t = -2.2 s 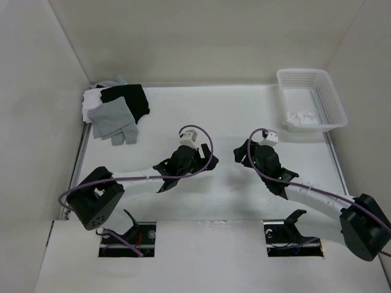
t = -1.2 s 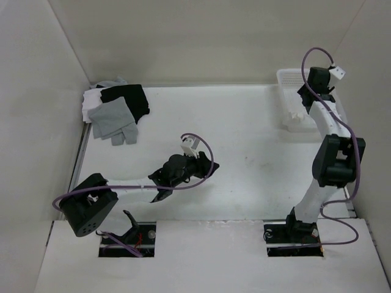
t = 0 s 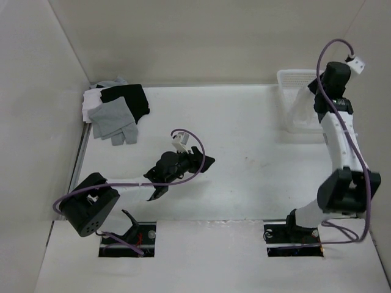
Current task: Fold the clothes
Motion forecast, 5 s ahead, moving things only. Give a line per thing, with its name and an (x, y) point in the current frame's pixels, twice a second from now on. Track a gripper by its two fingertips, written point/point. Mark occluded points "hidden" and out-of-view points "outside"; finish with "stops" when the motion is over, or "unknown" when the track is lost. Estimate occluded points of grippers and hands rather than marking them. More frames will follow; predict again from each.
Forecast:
white camisole: (304, 107) (247, 131) (210, 168) (204, 177) (204, 177) (204, 177) (204, 177) (204, 177) (203, 161) (201, 145) (201, 145)
robot's left gripper: (206, 157)/(214, 158) (177, 137)/(184, 135) (165, 150)/(173, 146) (197, 164)/(205, 166) (202, 160)/(211, 163) (203, 162)/(210, 164) (205, 167)/(209, 169) (205, 169)/(207, 170) (197, 155)/(199, 156) (160, 155)/(161, 154) (162, 173)/(163, 172)
robot's right gripper: (318, 81)/(318, 81) (267, 83)/(267, 83) (220, 132)/(225, 133) (221, 167)/(226, 167) (226, 182)/(232, 184) (224, 179)/(229, 181) (224, 177)/(229, 178) (222, 176)/(227, 177) (229, 167)/(229, 167) (222, 103)/(230, 106) (226, 163)/(235, 165)

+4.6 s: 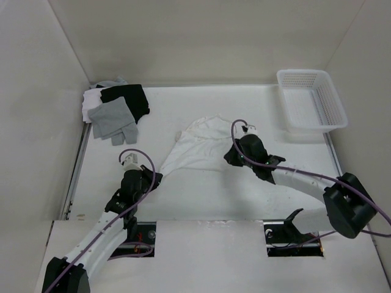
white camisole: (201, 145) (201, 145) (201, 145) (201, 146) (201, 146) (201, 146) (205, 153) (199, 155) (190, 135) (195, 100) (195, 139)
robot's left gripper: (160, 174)/(161, 174) (164, 171)/(165, 170) (162, 168)/(163, 168) (160, 167)/(161, 166) (162, 167)/(163, 166) (162, 167)/(163, 166) (161, 164)/(162, 164) (128, 109)/(129, 109) (136, 100)/(137, 99) (131, 75)/(131, 74) (153, 156)/(154, 155)
robot's right gripper: (225, 156)/(226, 156) (224, 164)/(228, 166) (205, 189)/(210, 187) (224, 173)/(226, 173) (212, 174)/(216, 177) (207, 176)/(207, 176) (225, 176)/(225, 176) (270, 130)/(270, 130) (232, 110)/(232, 110) (239, 77)/(239, 77) (236, 176)/(236, 176)

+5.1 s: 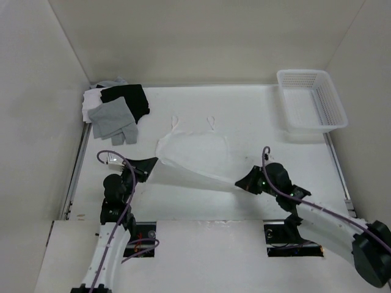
white camisole: (194, 156) (192, 174) (206, 137) (209, 141) (209, 110) (207, 101) (200, 144) (196, 170) (196, 169) stops
robot's left gripper: (156, 159)/(156, 158) (154, 168)/(155, 167) (170, 107)/(171, 107) (143, 101)/(144, 101) (153, 88)/(154, 87) (152, 81)/(153, 80) (154, 163)/(155, 162) (152, 162)/(153, 161) (151, 148)/(153, 146) (149, 165)/(154, 160) (153, 184)/(159, 179)
robot's right gripper: (235, 183)/(235, 183) (232, 188)/(232, 188) (250, 125)/(250, 125) (271, 123)/(271, 123) (248, 86)/(248, 86) (256, 86)/(256, 86) (243, 172)/(243, 172) (238, 170)/(238, 170) (231, 151)/(232, 151) (234, 172)/(237, 174) (236, 182)/(244, 185)

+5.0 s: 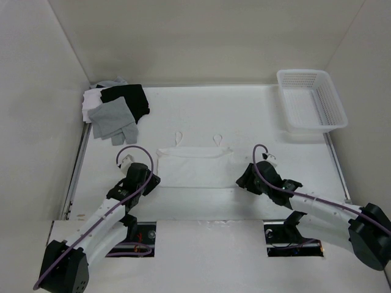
white camisole: (195, 167) (195, 167) (193, 174) (193, 188) (199, 176) (196, 168) stops
robot's left gripper: (153, 184)/(158, 179) (155, 184)/(158, 181) (155, 170)/(156, 170) (145, 154)/(146, 154) (160, 152)/(161, 151) (154, 154)/(155, 153) (150, 166)/(154, 161) (160, 160)/(164, 155) (162, 158)/(166, 155) stops
robot's right gripper: (237, 181)/(245, 185) (232, 181)/(235, 183) (233, 180)/(233, 180) (245, 180)/(245, 180) (244, 161)/(244, 161) (237, 167)/(237, 167) (234, 171)/(239, 173) (231, 168)/(236, 170) (230, 162)/(234, 164) stops

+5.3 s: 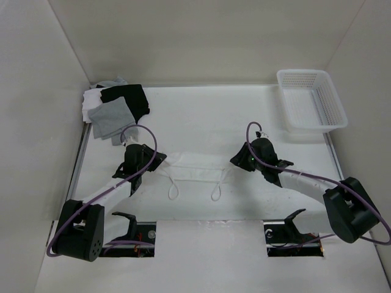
white camisole: (196, 168) (196, 168) (197, 168) (198, 172) (197, 178) (201, 169) (200, 158) (198, 159) (195, 165) stops
robot's left gripper: (164, 156)/(165, 155) (165, 156)/(166, 155) (164, 153)/(164, 152) (158, 153)/(159, 152) (145, 154)/(146, 154) (163, 149)/(164, 148) (168, 132)/(169, 131) (160, 148)/(161, 147) (156, 165)/(156, 161) (151, 156)/(153, 151) (182, 156)/(186, 154)
robot's right gripper: (231, 160)/(235, 162) (231, 164)/(233, 164) (234, 157)/(234, 157) (243, 161)/(243, 161) (247, 179)/(247, 179) (242, 155)/(242, 155) (236, 139)/(236, 139) (235, 159)/(235, 159) (233, 176)/(234, 176) (231, 169)/(236, 172) (230, 163)/(230, 163)

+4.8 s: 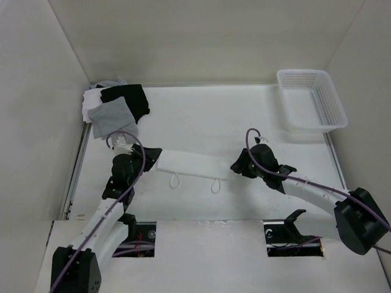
white camisole: (195, 165) (195, 165) (196, 165) (197, 165) (203, 166) (211, 165) (202, 166) (196, 167) stops
robot's left gripper: (158, 152)/(161, 149) (182, 158)/(186, 156) (170, 157)/(174, 154) (177, 151)/(180, 148) (173, 148)/(176, 146) (175, 149)/(178, 146) (172, 151)/(176, 149) (172, 151)/(175, 149) (184, 160)/(188, 158) (181, 168)/(185, 167) (180, 170)/(185, 169)
robot's right gripper: (231, 167)/(238, 169) (229, 167)/(229, 167) (234, 167)/(235, 168) (231, 163)/(239, 168) (234, 169)/(234, 169) (232, 152)/(232, 152) (196, 154)/(196, 154) (178, 160)/(187, 162) (200, 157)/(200, 157) (207, 162)/(211, 163) (209, 158)/(214, 160)

